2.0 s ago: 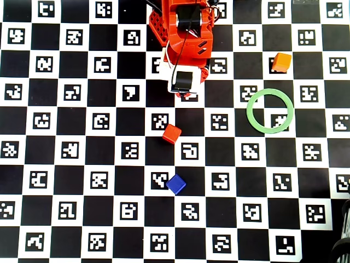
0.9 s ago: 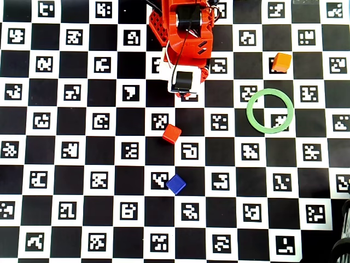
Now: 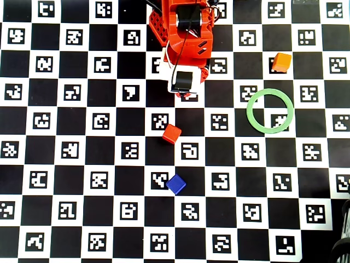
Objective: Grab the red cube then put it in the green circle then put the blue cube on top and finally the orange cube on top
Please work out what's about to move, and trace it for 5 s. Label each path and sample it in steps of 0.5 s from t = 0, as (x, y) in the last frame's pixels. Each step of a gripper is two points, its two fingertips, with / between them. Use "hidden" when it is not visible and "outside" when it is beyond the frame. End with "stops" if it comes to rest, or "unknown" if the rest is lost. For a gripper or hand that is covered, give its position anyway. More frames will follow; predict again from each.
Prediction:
red robot gripper: (186, 96)/(183, 95) (186, 96)/(183, 95) (186, 96)/(183, 95) (186, 96)/(183, 95) (186, 96)/(183, 95) (187, 94)/(183, 93) (186, 89)/(183, 86) (179, 103)/(178, 95) (176, 136)/(177, 117) (171, 157)/(174, 125) (170, 158)/(172, 125)

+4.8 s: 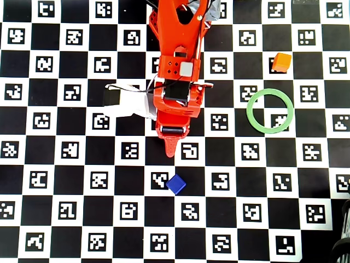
red robot gripper: (170, 157)/(172, 124) (169, 159)/(172, 126) (169, 160)/(173, 127) (165, 158)/(174, 126) (157, 158)/(174, 126) (160, 154)/(174, 127) (163, 146)/(172, 129) (157, 145)/(166, 128) (192, 146)/(198, 128) (224, 138)/(227, 120) (255, 131)/(256, 112)

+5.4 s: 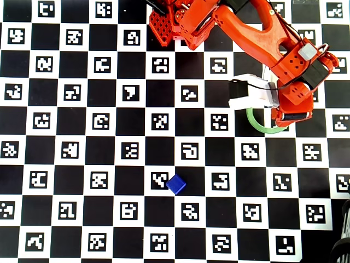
red cube: (279, 113) (272, 114) (272, 112) (275, 110) (273, 111) (270, 112) (270, 111) stops
red robot gripper: (281, 125)/(279, 106) (273, 125)/(272, 106) (272, 124)/(272, 105) (276, 121)/(275, 102) (273, 122)/(272, 103) (271, 123)/(270, 104) (271, 124)/(270, 103) (272, 126)/(270, 101) (279, 131)/(277, 102) (250, 147)/(251, 114) (189, 177)/(193, 148)

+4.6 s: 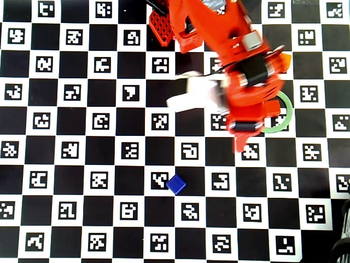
red robot gripper: (240, 152)/(242, 118) (176, 184)/(180, 155) (179, 198)/(182, 168) (181, 208)/(182, 177) (178, 208)/(180, 176) (175, 211)/(179, 176) (166, 209)/(179, 176) (157, 206)/(179, 176) (154, 206)/(180, 176) (154, 207)/(180, 177) (159, 199)/(179, 177)

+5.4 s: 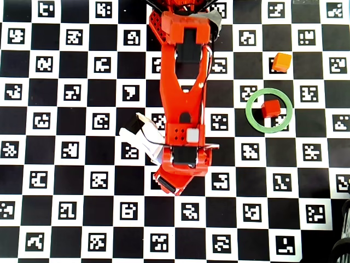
blue cube: hidden hidden (262, 106) (280, 102) (300, 98) (282, 103) (282, 103) (280, 105) (277, 105) stops
red robot gripper: (165, 192)/(177, 176) (175, 162)/(184, 144) (237, 130)/(241, 111) (281, 114)/(280, 95) (302, 112)/(298, 91) (284, 116)/(282, 95) (284, 117)/(282, 95) (282, 119)/(279, 97) (279, 118)/(276, 97) stops

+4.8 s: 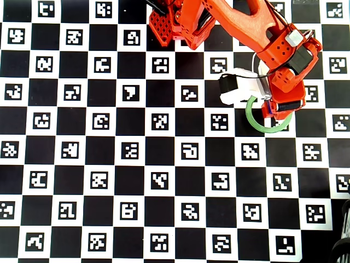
red robot gripper: (279, 118)/(276, 98) (278, 119)/(275, 98) (277, 119)/(274, 98) (276, 133)/(273, 97) (290, 119)/(284, 81) (288, 102)/(282, 63) (290, 93)/(286, 55) (302, 83)/(298, 46) (306, 80)/(301, 44) (302, 82)/(297, 46) (294, 86)/(290, 50)

